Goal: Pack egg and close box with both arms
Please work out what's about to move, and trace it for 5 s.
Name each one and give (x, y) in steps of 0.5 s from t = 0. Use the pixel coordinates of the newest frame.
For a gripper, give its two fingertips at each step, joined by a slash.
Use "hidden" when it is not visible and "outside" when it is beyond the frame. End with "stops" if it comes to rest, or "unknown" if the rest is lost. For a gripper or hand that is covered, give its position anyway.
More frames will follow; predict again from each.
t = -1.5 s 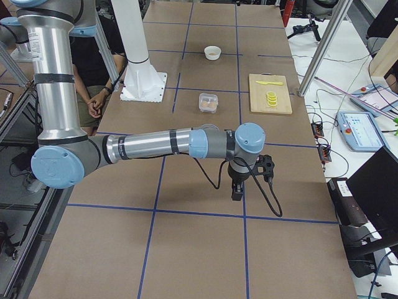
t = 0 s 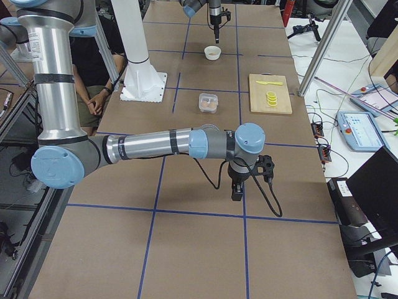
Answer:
robot's left gripper: (216, 39)/(217, 44) (215, 44)/(214, 49) (215, 47)/(215, 53) (213, 49)/(213, 54) (211, 51)/(211, 56) stops

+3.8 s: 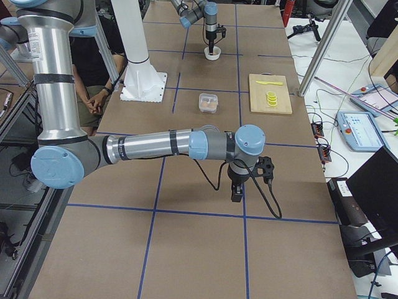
brown egg: (211, 54) (211, 52) (211, 51) (214, 48) (220, 45) (219, 62) (217, 78) (215, 92) (213, 96) (212, 100) hidden
robot's left gripper: (211, 53)/(211, 58) (211, 54)/(211, 58) (211, 54)/(211, 57) (213, 47)/(212, 50) (220, 47)/(220, 49) (221, 67)/(221, 69) (216, 87)/(215, 89) (213, 94)/(212, 96) (213, 95)/(211, 97) (213, 92)/(210, 95) (216, 84)/(214, 89)
robot's right gripper: (233, 177)/(234, 198) (233, 177)/(234, 198) (234, 176)/(234, 198) (234, 176)/(235, 197) (231, 178)/(231, 199) (230, 177)/(230, 198) (230, 175)/(230, 196) (229, 173)/(229, 194) (229, 173)/(229, 194) (229, 173)/(229, 194) (231, 167)/(231, 189)

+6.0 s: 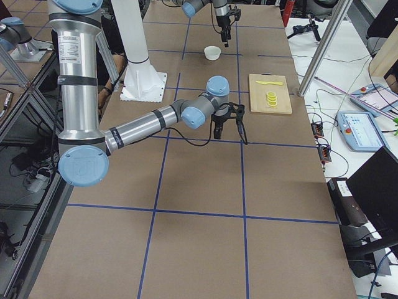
robot's left gripper: (229, 42)/(226, 49) (232, 36)/(229, 44) (234, 35)/(231, 43) (233, 35)/(230, 43) (231, 36)/(228, 43) (234, 22)/(230, 28) outside/(236, 7) outside outside outside/(226, 2) outside/(226, 1)
robot's right gripper: (223, 123)/(220, 139) (206, 114)/(203, 124) (200, 109)/(200, 109) (207, 90)/(207, 90) (209, 80)/(209, 80) (216, 75)/(215, 82) (234, 95)/(235, 108) (230, 143)/(235, 161) (227, 162)/(229, 182) (219, 178)/(219, 198) (214, 185)/(212, 207)

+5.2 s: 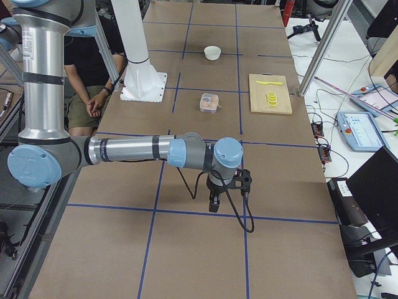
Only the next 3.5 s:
robot's right gripper: (213, 189)/(212, 211) (215, 195)/(213, 217) (216, 195)/(214, 217) (217, 195)/(215, 217) (218, 195)/(215, 217) (221, 193)/(219, 215) (223, 190)/(221, 212) (223, 190)/(221, 212)

